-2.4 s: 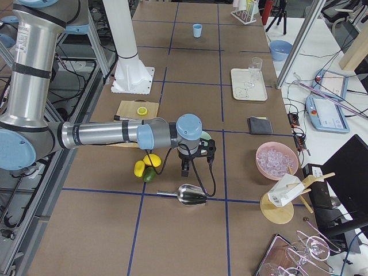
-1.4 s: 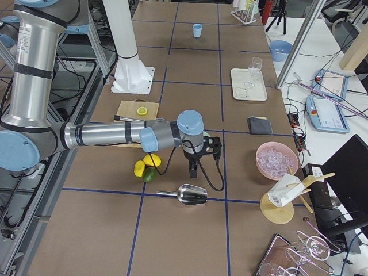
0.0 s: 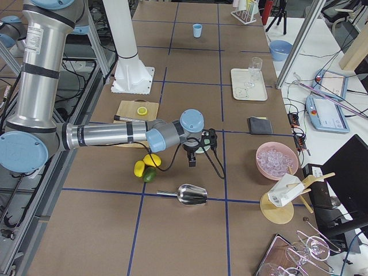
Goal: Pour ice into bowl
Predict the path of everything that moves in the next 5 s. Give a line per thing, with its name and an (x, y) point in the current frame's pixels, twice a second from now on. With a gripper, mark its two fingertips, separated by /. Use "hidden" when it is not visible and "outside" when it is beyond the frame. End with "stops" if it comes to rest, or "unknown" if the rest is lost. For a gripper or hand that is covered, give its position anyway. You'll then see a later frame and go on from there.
pale green bowl: (201, 142) (201, 142) (201, 142) (201, 141) (200, 138) (200, 116) (199, 91) (199, 72) (199, 67) stops
robot's right gripper: (190, 145)/(192, 163) (196, 138)/(197, 153) (200, 141)/(200, 155) (199, 145)/(199, 156) (198, 148)/(198, 149) (198, 127)/(198, 127) (194, 94)/(194, 95) (193, 75)/(193, 75) (194, 72)/(194, 73) (196, 72)/(196, 73) (198, 67)/(194, 74)

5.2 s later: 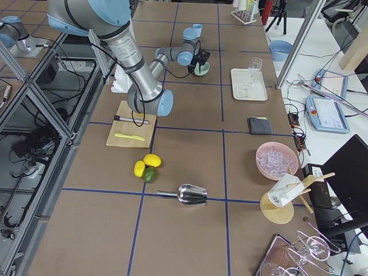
robot's left gripper: outside (206, 1)/(204, 3) (198, 10)/(196, 13) (193, 13)/(192, 17) (192, 15)/(192, 19) (192, 17)/(191, 21) (191, 18)/(191, 24) (191, 22)/(191, 28) (192, 23)/(192, 29) (193, 25)/(193, 31) (193, 28)/(193, 34)
robot's right gripper: (200, 64)/(194, 74) (203, 67)/(197, 78) (204, 82)/(199, 95) (204, 87)/(200, 100) stops

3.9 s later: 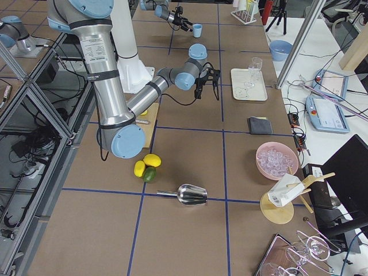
robot's left gripper: (192, 23)/(192, 29) (193, 24)/(193, 30) (193, 28)/(193, 34) (193, 28)/(193, 34) (195, 27)/(195, 33) (197, 26)/(198, 32) (198, 27)/(200, 33) (200, 27)/(201, 32) (201, 26)/(202, 30) (204, 28)/(203, 32) (206, 30)/(204, 37)

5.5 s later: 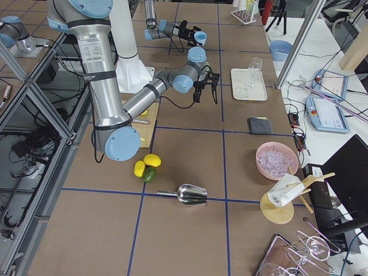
light blue cup: (200, 39) (199, 47) (199, 52) hidden hidden hidden (200, 51) (199, 48) (199, 41) (199, 35) (199, 29)
robot's left gripper: (205, 35)/(202, 43) (206, 44)/(202, 53) (206, 48)/(202, 56) (208, 50)/(204, 55) (207, 53)/(203, 55) (206, 53)/(202, 55) (207, 49)/(202, 53) (207, 43)/(202, 50) (204, 36)/(200, 43) (201, 32)/(200, 38) (202, 26)/(202, 31)

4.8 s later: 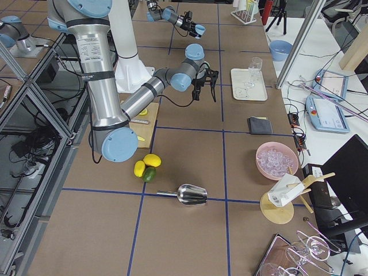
robot's left gripper: (201, 30)/(201, 35) (203, 24)/(203, 29) (203, 26)/(203, 31) (203, 27)/(203, 32) (203, 27)/(203, 32) (202, 27)/(203, 32) (201, 27)/(202, 33) (198, 27)/(198, 33) (193, 30)/(191, 36) (188, 29)/(186, 35) (188, 23)/(183, 29)
robot's right gripper: (202, 87)/(197, 100) (202, 87)/(198, 100) (202, 87)/(198, 100) (202, 87)/(198, 100) (202, 86)/(198, 99) (202, 86)/(197, 99) (202, 86)/(197, 99) (202, 86)/(197, 99) (202, 86)/(197, 99) (201, 86)/(197, 99) (195, 78)/(191, 91)

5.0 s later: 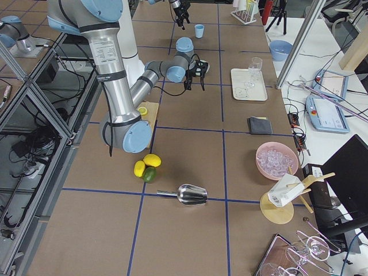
pale green bowl: (200, 68) (200, 68) (200, 68) (200, 68) (201, 68) (204, 69) (208, 70) (209, 79) (202, 106) (198, 127) (194, 142)
robot's left gripper: (188, 22)/(184, 28) (191, 15)/(185, 20) (195, 4)/(190, 10) (195, 3)/(191, 9) (197, 5)/(193, 10) (198, 5)/(193, 10) (200, 3)/(196, 7) (202, 4)/(198, 8) (202, 5)/(199, 9) (205, 5)/(201, 9) (205, 4)/(202, 8)
robot's right gripper: (194, 77)/(190, 89) (193, 68)/(189, 79) (198, 66)/(193, 76) (201, 69)/(196, 77) (200, 72)/(198, 77) (200, 71)/(198, 74) (201, 73)/(201, 74) (205, 84)/(205, 85) (202, 114)/(202, 114) (193, 141)/(193, 142) (191, 153)/(191, 154)

